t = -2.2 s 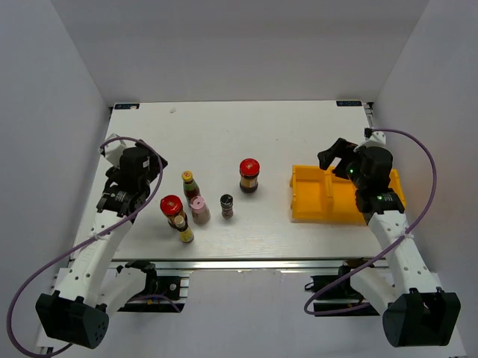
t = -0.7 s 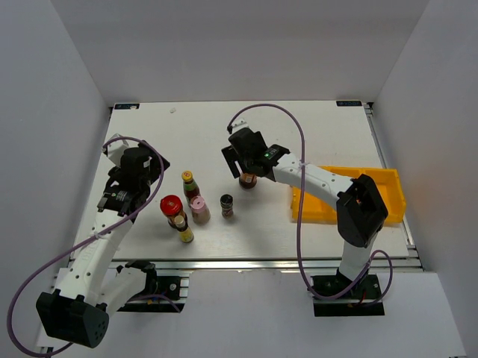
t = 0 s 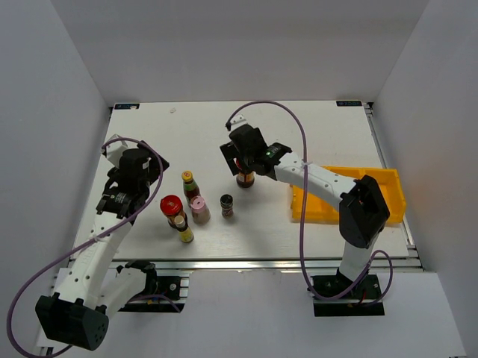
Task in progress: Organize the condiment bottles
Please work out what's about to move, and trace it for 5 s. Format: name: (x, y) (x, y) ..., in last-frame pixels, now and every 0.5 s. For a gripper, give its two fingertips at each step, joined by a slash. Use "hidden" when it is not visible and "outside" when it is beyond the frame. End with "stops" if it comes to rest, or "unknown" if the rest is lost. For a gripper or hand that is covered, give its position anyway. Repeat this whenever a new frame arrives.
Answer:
red-lidded sauce jar: (245, 171) (244, 171) (258, 166) (314, 160) (376, 166) (384, 172) (383, 179) stops
robot's right gripper: (235, 164)/(256, 153) (236, 169)/(255, 159) (237, 167)/(254, 159) (316, 132)/(338, 133) (377, 159)/(397, 170) (384, 161)/(403, 173) (381, 166)/(399, 178) (379, 164)/(400, 179) (346, 133)/(372, 141) (231, 198)/(247, 182) (214, 207)/(230, 188)

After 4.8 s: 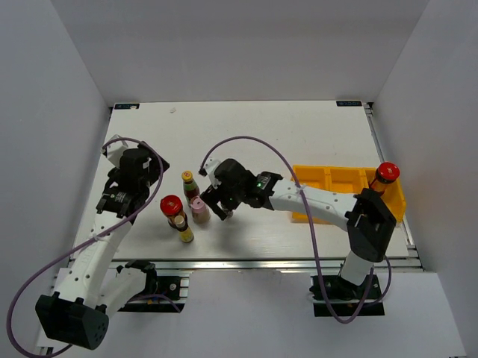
pink-capped spice shaker: (199, 210) (199, 210) (199, 210) (199, 210) (205, 201) (240, 167) (339, 148) (348, 170) (344, 181) (342, 187) (341, 185)
robot's right gripper: (215, 210)/(230, 192) (208, 210)/(221, 190) (197, 211)/(209, 191) (190, 212)/(201, 197) (196, 210)/(205, 199) (231, 159)/(245, 152) (348, 137)/(364, 142) (345, 160)/(360, 165) (342, 169)/(357, 174) (340, 175)/(354, 180) (335, 162)/(359, 170)

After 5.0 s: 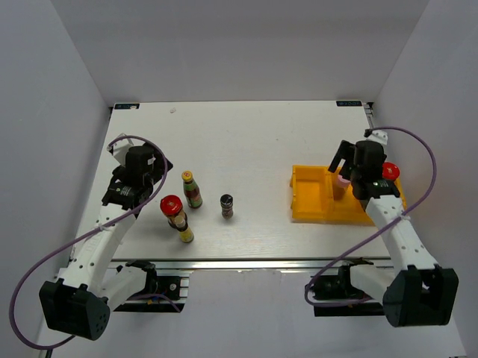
black-capped spice bottle: (227, 206) (227, 206) (230, 204) (234, 201) (306, 171) (342, 188) (343, 198) stops
robot's left gripper: (143, 177)/(164, 160) (145, 177)/(166, 159) (143, 178)/(163, 160) (142, 179)/(162, 161) (150, 175)/(170, 158) (158, 170)/(179, 155) (159, 170)/(180, 156) (159, 169)/(180, 155) (158, 169)/(179, 154) (141, 177)/(161, 158) (135, 183)/(154, 162)
robot's right gripper: (335, 162)/(359, 170) (252, 190)/(271, 178) (217, 209)/(231, 194) (227, 200)/(236, 193) (304, 165)/(318, 164) (343, 180)/(356, 184) (341, 190)/(353, 194) (334, 187)/(358, 195) (322, 172)/(347, 176) (221, 184)/(238, 170) (183, 191)/(200, 176)

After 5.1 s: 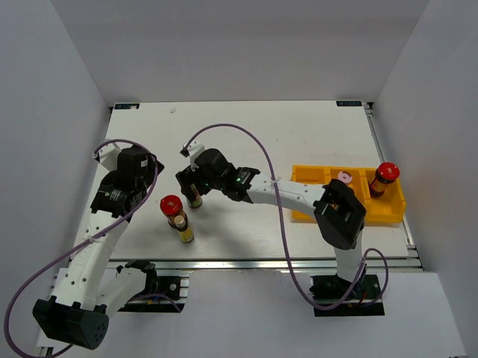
green-labeled bottle with yellow cap: (191, 189) (195, 189) (234, 182) (307, 168) (311, 172) stops
robot's left gripper: (135, 183)/(154, 162) (135, 185)/(154, 164) (140, 181)/(159, 162) (153, 176)/(173, 159) (155, 175)/(175, 158) (155, 177)/(175, 160) (151, 181)/(170, 163) (137, 191)/(155, 170) (132, 192)/(149, 170) stops
robot's right gripper: (183, 191)/(200, 176) (181, 184)/(191, 177) (220, 173)/(231, 166) (303, 153)/(316, 153) (308, 159)/(320, 159) (304, 158)/(319, 158) (293, 151)/(317, 150) (207, 186)/(224, 170) (185, 220)/(198, 200) (174, 226)/(191, 208) (174, 226)/(183, 216)

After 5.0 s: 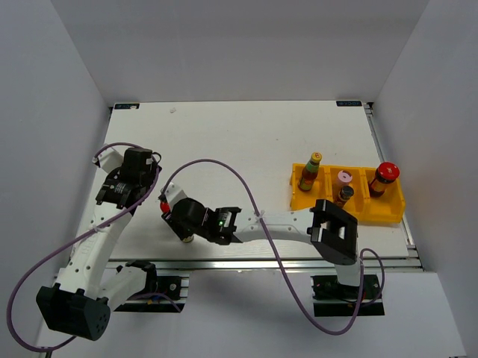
small yellow-labeled bottle: (184, 229) hidden (248, 188) (308, 180) (311, 192) stops
robot's left gripper: (132, 190)/(149, 167) (132, 190)/(149, 167) (133, 188)/(151, 166) (138, 183)/(156, 163) (138, 182)/(157, 162) (138, 182)/(156, 162) (138, 182)/(156, 162) (141, 187)/(160, 168) (134, 190)/(152, 169) (131, 191)/(149, 170) (126, 191)/(144, 169)
robot's right gripper: (174, 226)/(183, 216) (184, 220)/(191, 213) (256, 166)/(265, 163) (313, 164)/(323, 165) (311, 177)/(320, 179) (307, 181)/(318, 182) (299, 175)/(324, 177) (243, 191)/(263, 177) (177, 221)/(189, 199) (165, 219)/(177, 198) (162, 217)/(174, 198)

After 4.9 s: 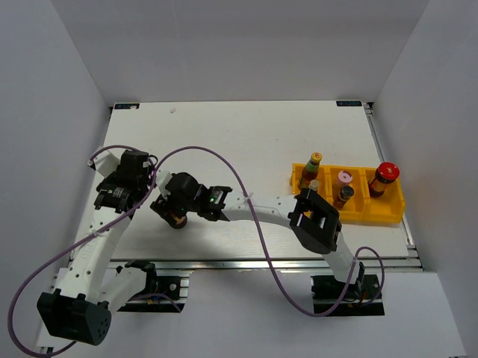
red-lidded sauce jar: (173, 212) (175, 213) (214, 203) (286, 144) (379, 148) (392, 188) (387, 195) stops
robot's left gripper: (126, 191)/(144, 169) (127, 192)/(145, 170) (130, 190)/(147, 168) (133, 185)/(150, 163) (139, 181)/(157, 161) (143, 180)/(162, 161) (143, 180)/(162, 161) (143, 180)/(162, 162) (143, 180)/(162, 162) (142, 179)/(161, 160) (140, 180)/(158, 160)
robot's right gripper: (162, 216)/(174, 197) (164, 216)/(176, 199) (203, 204)/(218, 190) (279, 128)/(301, 125) (385, 130)/(408, 142) (394, 171)/(414, 185) (391, 177)/(409, 192) (387, 178)/(405, 192) (384, 182)/(402, 195) (386, 175)/(408, 192) (375, 144)/(400, 157)

